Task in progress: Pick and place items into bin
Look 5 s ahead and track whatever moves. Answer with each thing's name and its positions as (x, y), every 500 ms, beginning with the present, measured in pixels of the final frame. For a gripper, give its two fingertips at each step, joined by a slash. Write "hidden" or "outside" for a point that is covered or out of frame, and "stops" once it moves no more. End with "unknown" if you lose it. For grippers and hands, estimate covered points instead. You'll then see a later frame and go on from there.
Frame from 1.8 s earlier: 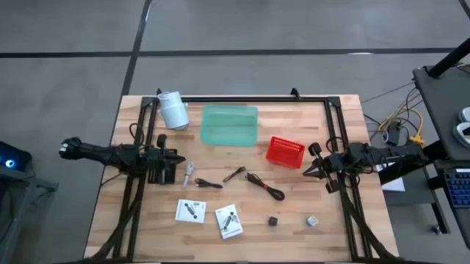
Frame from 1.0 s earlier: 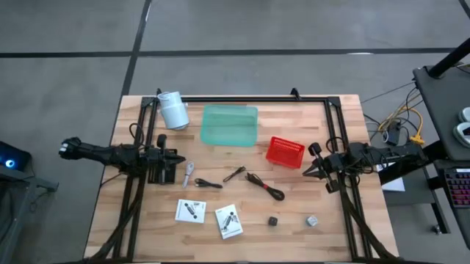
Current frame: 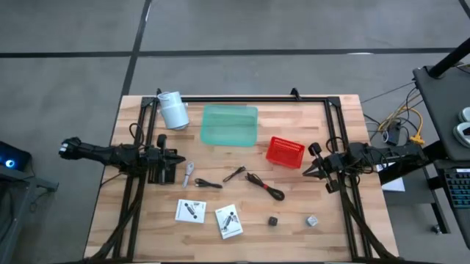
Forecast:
robot's left gripper: (187, 160)/(187, 160) (187, 160)/(187, 160) (187, 160)/(187, 160) (187, 160)/(187, 160) (187, 160)/(187, 160) (187, 160)/(187, 160) (187, 160)/(187, 160) (186, 159)/(186, 159) (185, 153)/(185, 157) (181, 143)/(183, 152) (191, 148)/(192, 157)
robot's right gripper: (303, 175)/(303, 175) (303, 175)/(303, 175) (303, 175)/(303, 175) (303, 175)/(303, 175) (303, 175)/(303, 175) (303, 175)/(303, 175) (303, 174)/(303, 174) (304, 174)/(304, 174) (301, 150)/(301, 147) (296, 153)/(297, 143) (282, 156)/(282, 146)

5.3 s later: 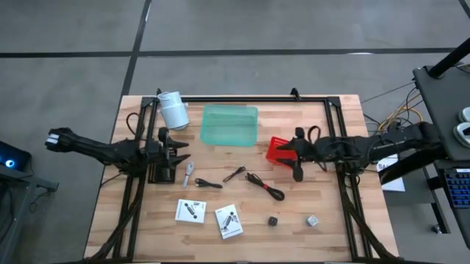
black cable with red tie: (265, 187) (265, 187) (265, 187) (265, 187) (265, 187) (265, 187) (260, 185) (251, 172) (245, 146) (240, 122) (239, 103)
robot's right gripper: (274, 159)/(275, 150) (265, 174)/(266, 166) (257, 181)/(258, 173) (258, 187)/(259, 178) (260, 188)/(261, 181) (261, 186)/(261, 183) (257, 187)/(257, 187) (245, 172)/(245, 171) (239, 146)/(239, 145) (238, 119)/(238, 118) (235, 104)/(235, 103)

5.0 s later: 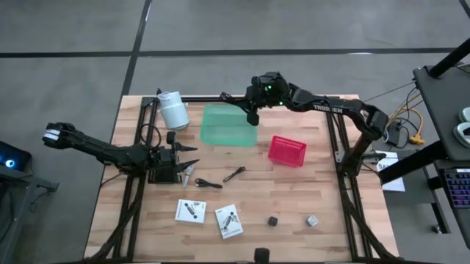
black cable with red tie: (239, 103) (235, 107) (232, 113) (229, 119) stops
robot's right gripper: (235, 104)/(235, 103) (230, 108)/(230, 107) (230, 112)/(230, 111) (229, 112)/(230, 109) (226, 135)/(224, 129) (236, 171)/(231, 163) (239, 175)/(234, 168) (241, 174)/(236, 167) (241, 173)/(237, 167) (240, 171)/(238, 167) (238, 169)/(237, 167)

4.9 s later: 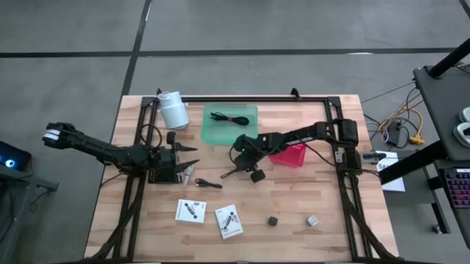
thin black cable: (232, 172) (228, 153) (234, 133) (236, 132) (239, 131) stops
robot's left gripper: (198, 149)/(199, 159) (198, 149)/(199, 159) (198, 149)/(199, 159) (198, 149)/(199, 159) (198, 150)/(199, 159) (198, 150)/(199, 159) (200, 151)/(201, 161) (217, 157)/(217, 166) (220, 178)/(219, 187) stops
robot's right gripper: (239, 169)/(238, 168) (236, 151)/(235, 149) (241, 134)/(241, 132) (242, 133)/(242, 128) (241, 138)/(242, 134) (262, 143)/(262, 140) (285, 139)/(286, 135) stops

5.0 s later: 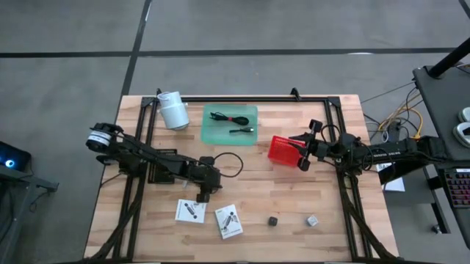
short bundled black cable: (208, 183) (208, 183) (209, 183) (210, 182) (212, 182) (215, 178) (217, 162) (219, 143) (219, 126) (219, 120) (219, 117)
robot's left gripper: (218, 181)/(217, 189) (218, 181)/(217, 188) (218, 184)/(217, 185) (219, 184)/(219, 184) (224, 183)/(224, 184) (224, 180)/(224, 181) (226, 166)/(226, 166) (228, 142)/(228, 143) (227, 125)/(227, 126) (228, 120)/(228, 120) (228, 117)/(228, 117)

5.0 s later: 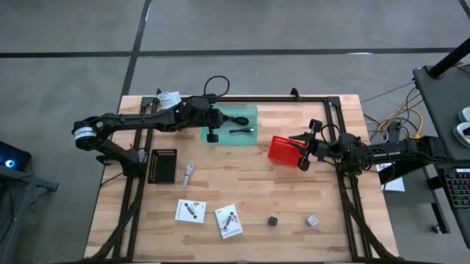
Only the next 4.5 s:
short bundled black cable: (219, 117) (219, 116) (218, 115) (220, 116) (220, 117) (229, 128) stops
robot's left gripper: (228, 117)/(228, 117) (228, 116)/(228, 117) (227, 116)/(227, 117) (227, 115)/(227, 116) (228, 116)/(228, 117) (228, 114)/(229, 119) (207, 135)/(211, 140) (196, 160)/(203, 164) (190, 166)/(197, 169) (183, 169)/(190, 172)

